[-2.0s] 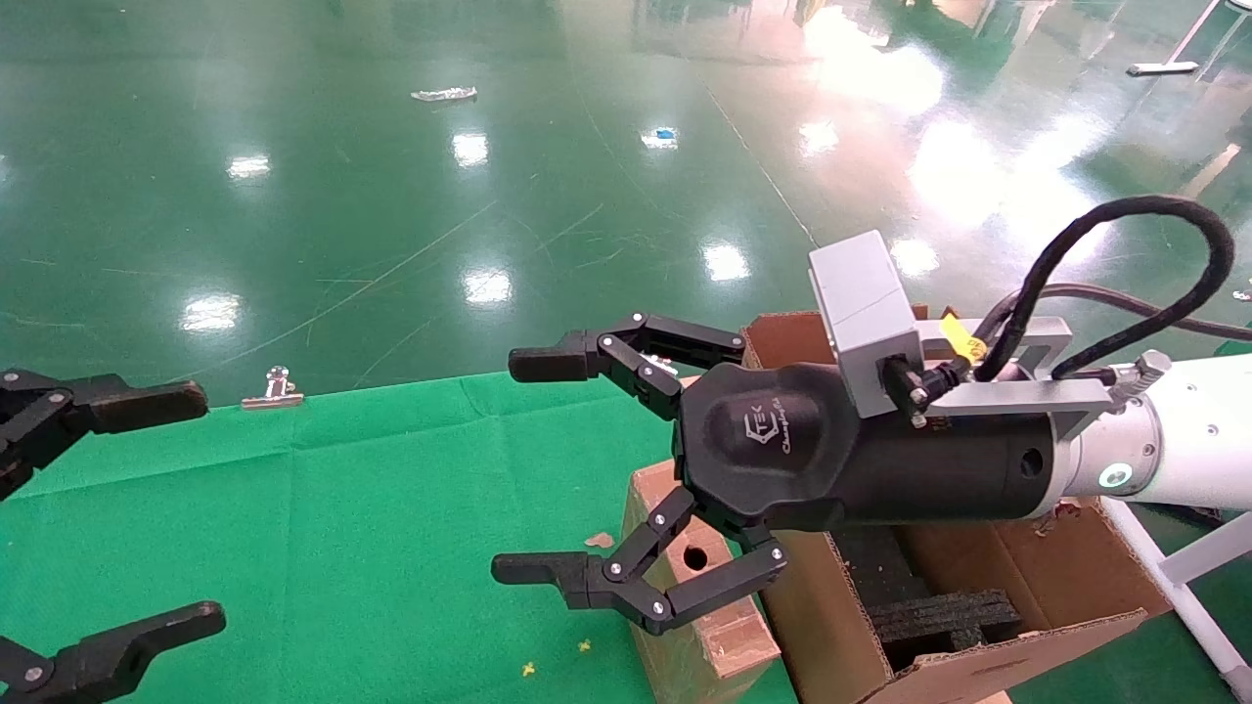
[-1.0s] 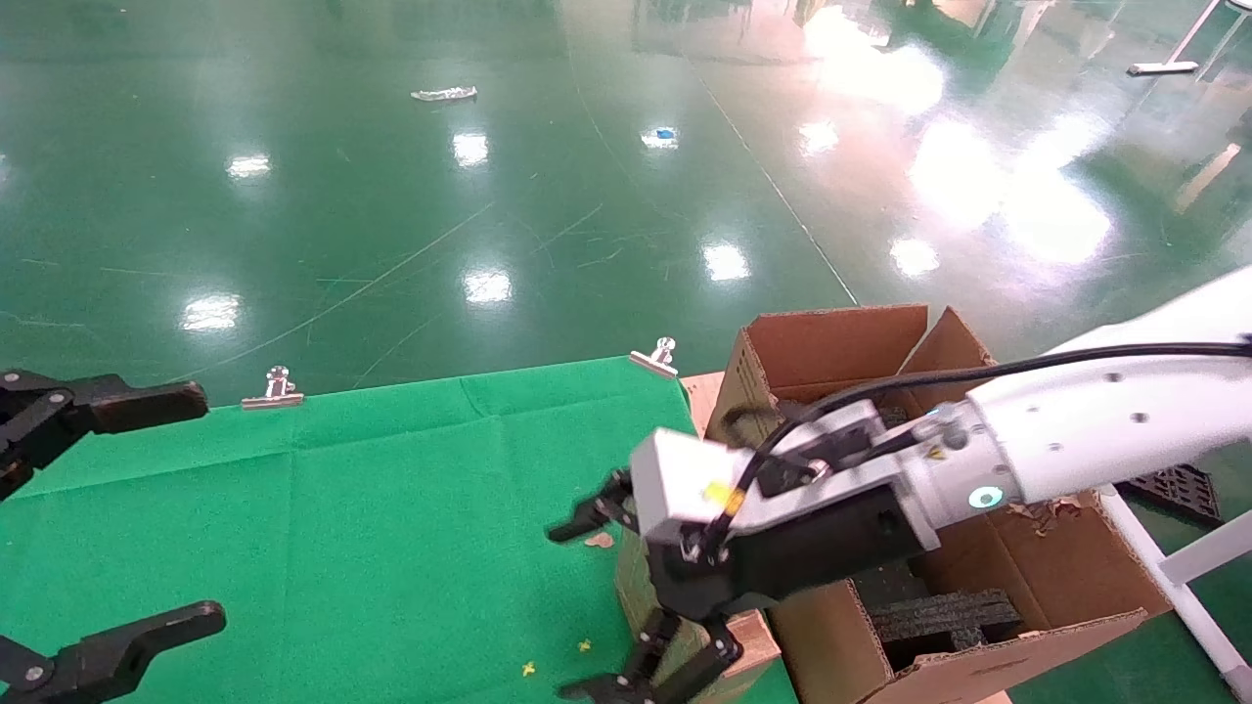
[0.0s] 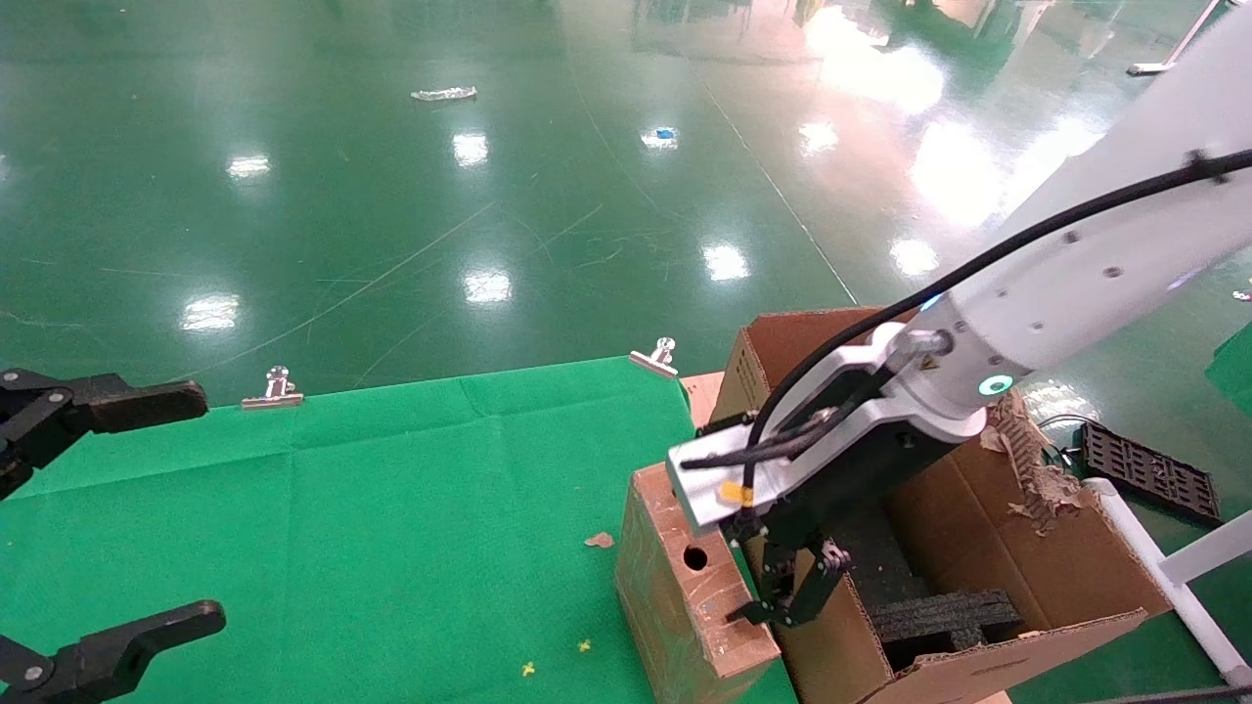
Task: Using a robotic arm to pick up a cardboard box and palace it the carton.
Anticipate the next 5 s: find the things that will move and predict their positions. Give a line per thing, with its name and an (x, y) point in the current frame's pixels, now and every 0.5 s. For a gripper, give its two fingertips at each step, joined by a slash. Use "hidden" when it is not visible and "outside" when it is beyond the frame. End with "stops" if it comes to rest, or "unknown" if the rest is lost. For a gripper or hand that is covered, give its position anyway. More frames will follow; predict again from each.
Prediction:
small brown cardboard box: (692, 591) (692, 591) (692, 591) (692, 591) (696, 587) (704, 585) (660, 423) (842, 319) (940, 329) (945, 406) (951, 482)
robot's right gripper: (696, 611)/(654, 511) (701, 597)/(668, 497) (673, 594)/(703, 509) (650, 624)/(703, 557) (655, 620)/(708, 557) (668, 616)/(707, 570) (645, 491)/(664, 472) (804, 263)/(818, 256) (947, 370)/(962, 366) (976, 447)/(991, 444) (953, 494)/(967, 491)

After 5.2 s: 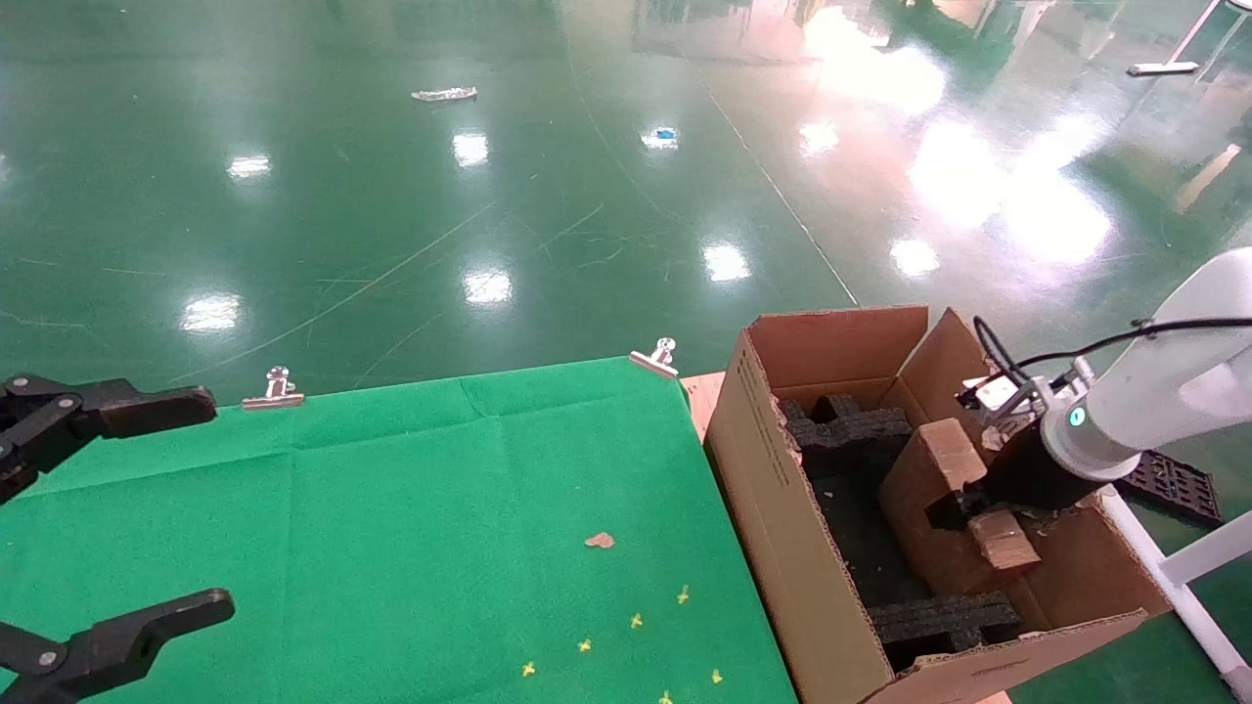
small brown cardboard box: (953, 512) (939, 520) (948, 518) (937, 529) (910, 546) stops
robot's right gripper: (938, 509)/(950, 506) (915, 525)/(927, 521) (906, 490)/(930, 483) (874, 351)/(921, 338) (833, 258)/(891, 239) (688, 318)/(735, 292) (570, 374)/(610, 330) (499, 426)/(531, 344) (478, 530)/(495, 373) (480, 569)/(492, 387) (479, 557)/(492, 382)

